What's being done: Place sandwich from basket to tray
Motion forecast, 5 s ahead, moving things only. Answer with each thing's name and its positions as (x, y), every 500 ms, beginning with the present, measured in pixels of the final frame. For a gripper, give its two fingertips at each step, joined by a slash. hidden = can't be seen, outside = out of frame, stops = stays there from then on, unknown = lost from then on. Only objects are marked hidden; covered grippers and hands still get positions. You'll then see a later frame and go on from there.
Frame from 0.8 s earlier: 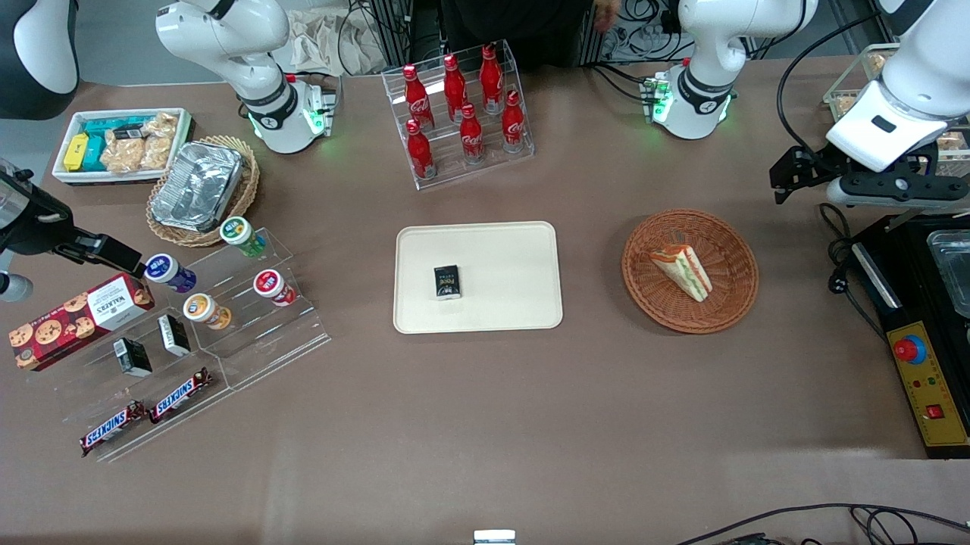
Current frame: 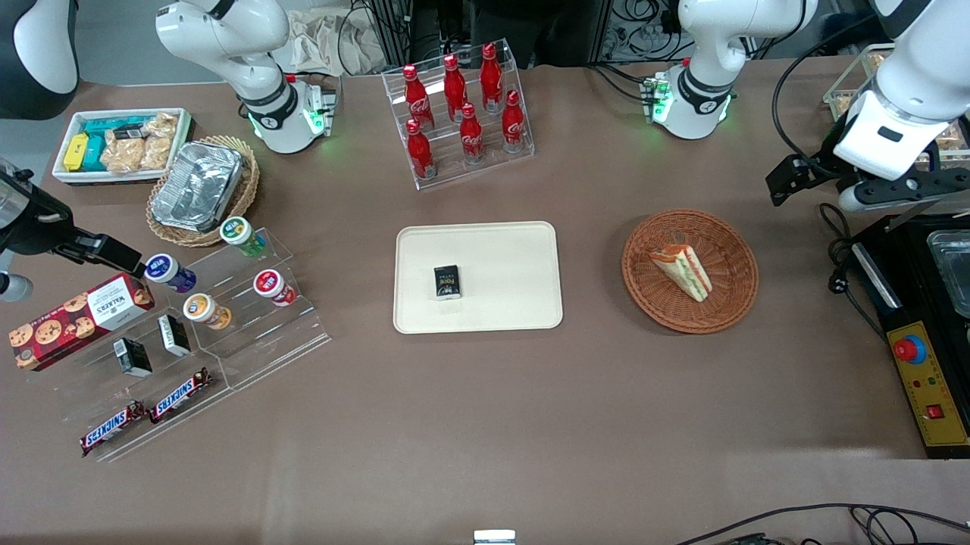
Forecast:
wrapped triangular sandwich: (684, 271) (684, 271) (684, 271) (684, 271) (684, 271) (684, 271) (685, 272) (674, 269) (630, 254) (586, 240) (560, 244)
gripper: (775, 203)/(834, 192) (753, 202)/(802, 178) (723, 201)/(759, 170) (696, 231)/(724, 200) (680, 254)/(705, 224) (670, 268)/(694, 239) (671, 273)/(689, 251) (692, 261)/(701, 251) (692, 224)/(700, 218) (601, 207)/(612, 205) (528, 229)/(538, 228)

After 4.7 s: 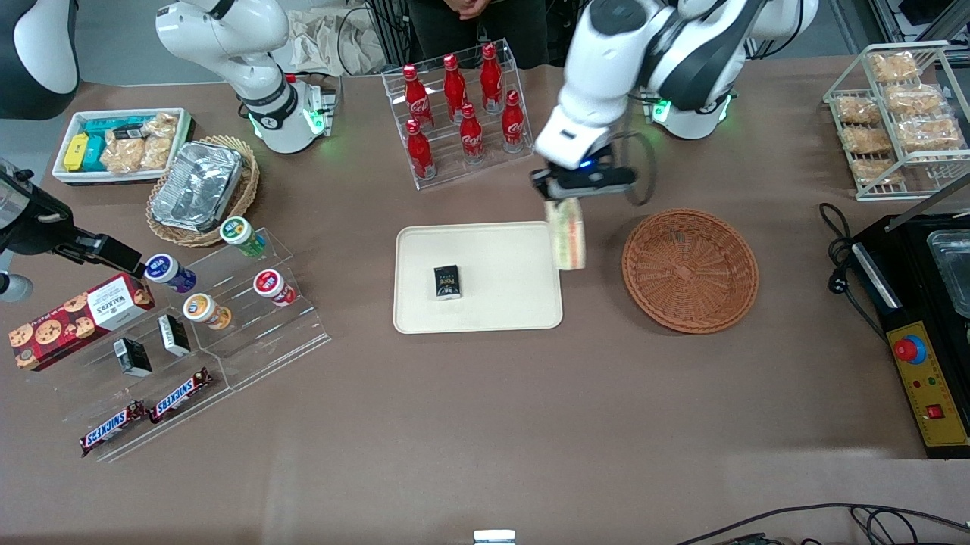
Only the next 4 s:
wrapped triangular sandwich: (567, 233) (554, 252) (542, 271) stops
gripper: (555, 214)/(565, 212) (527, 244)/(536, 244) (531, 260)/(540, 260) (533, 259)/(545, 260) (532, 271)/(573, 272) (577, 277)/(626, 272) (644, 260)/(699, 253) (727, 226)/(788, 225) (734, 218)/(798, 222)

